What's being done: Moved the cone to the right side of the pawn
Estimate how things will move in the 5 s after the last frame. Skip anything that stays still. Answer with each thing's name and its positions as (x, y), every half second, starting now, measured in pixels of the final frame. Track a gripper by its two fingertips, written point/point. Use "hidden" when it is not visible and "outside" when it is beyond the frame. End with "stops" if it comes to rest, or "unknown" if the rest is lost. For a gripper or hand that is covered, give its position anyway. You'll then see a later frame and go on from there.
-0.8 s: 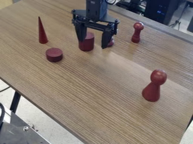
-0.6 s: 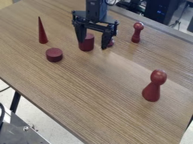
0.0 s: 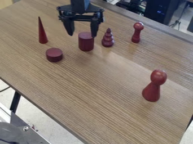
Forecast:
red wooden cone: (43, 33) (43, 33) (43, 33) (43, 33) (43, 33) (43, 33) (45, 31) (53, 28) (60, 25) (108, 29) (158, 60)
black robot gripper: (71, 35)/(94, 37) (54, 24)/(77, 21) (48, 27)/(71, 22) (43, 30)/(64, 23) (39, 31)/(59, 23) (37, 32)/(55, 24) (41, 32)/(57, 25) (50, 28)/(60, 23) (58, 23)/(63, 22) (105, 27)/(112, 28) (155, 58)/(163, 60)

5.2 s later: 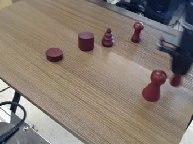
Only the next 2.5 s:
red wooden cone: (179, 75) (185, 86) (179, 84) (176, 83) (175, 83) (173, 83)
black robot gripper: (176, 73)/(183, 75) (182, 83)/(191, 87) (176, 81)/(187, 85) (168, 70)/(185, 73) (160, 52)/(185, 53) (153, 38)/(184, 38)

